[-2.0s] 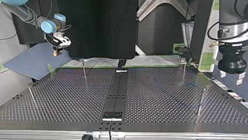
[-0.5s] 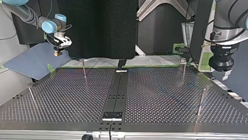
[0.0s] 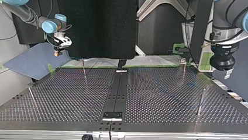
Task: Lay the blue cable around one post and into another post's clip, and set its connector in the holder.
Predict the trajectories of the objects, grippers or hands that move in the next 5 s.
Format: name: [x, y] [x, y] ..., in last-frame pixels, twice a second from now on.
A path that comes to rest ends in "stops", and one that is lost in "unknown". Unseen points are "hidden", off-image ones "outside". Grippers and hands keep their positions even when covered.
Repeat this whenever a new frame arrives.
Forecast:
robot's left gripper: [220, 73] [219, 73] [219, 73] [217, 73] [207, 75] [185, 70] [166, 61] [150, 52] [141, 56] [131, 53] [122, 49]
robot's right gripper: [59, 54] [59, 54] [59, 54] [59, 54] [59, 54] [60, 54] [60, 54] [61, 54] [62, 53] [62, 53] [64, 54]

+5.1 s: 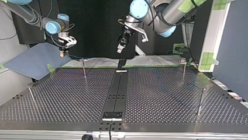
robot's left gripper: [120, 50] [117, 49] [117, 50] [113, 53] [111, 57] [113, 55] [116, 49] [116, 50] [114, 56] [113, 58] [113, 60]

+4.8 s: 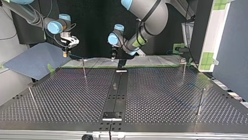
blue cable: [160, 77] [160, 77] [160, 77] [160, 77] [160, 77] [160, 76] [159, 75] [156, 73] [152, 71] stops
robot's left gripper: [113, 59] [112, 62] [112, 63] [112, 63] [112, 63] [111, 63] [111, 62] [108, 52] [99, 51] [96, 52] [96, 53]
robot's right gripper: [67, 54] [67, 54] [67, 54] [67, 54] [67, 54] [66, 54] [66, 54] [62, 53] [58, 54] [57, 56] [55, 56]

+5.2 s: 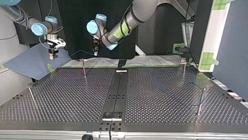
robot's left gripper: [95, 55] [98, 58] [99, 57] [98, 57] [97, 58] [99, 60] [99, 60] [99, 60] [98, 62] [97, 62] [99, 62]

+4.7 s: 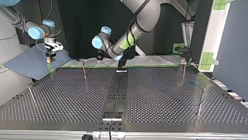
robot's left gripper: [99, 62] [100, 62] [100, 62] [96, 60] [94, 61] [91, 55] [89, 55] [89, 55] [89, 55] [90, 55] [93, 57]

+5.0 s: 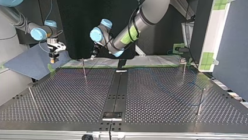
robot's left gripper: [93, 57] [93, 61] [93, 60] [97, 57] [103, 54] [111, 49] [119, 44] [128, 37] [133, 32] [131, 35] [134, 35]

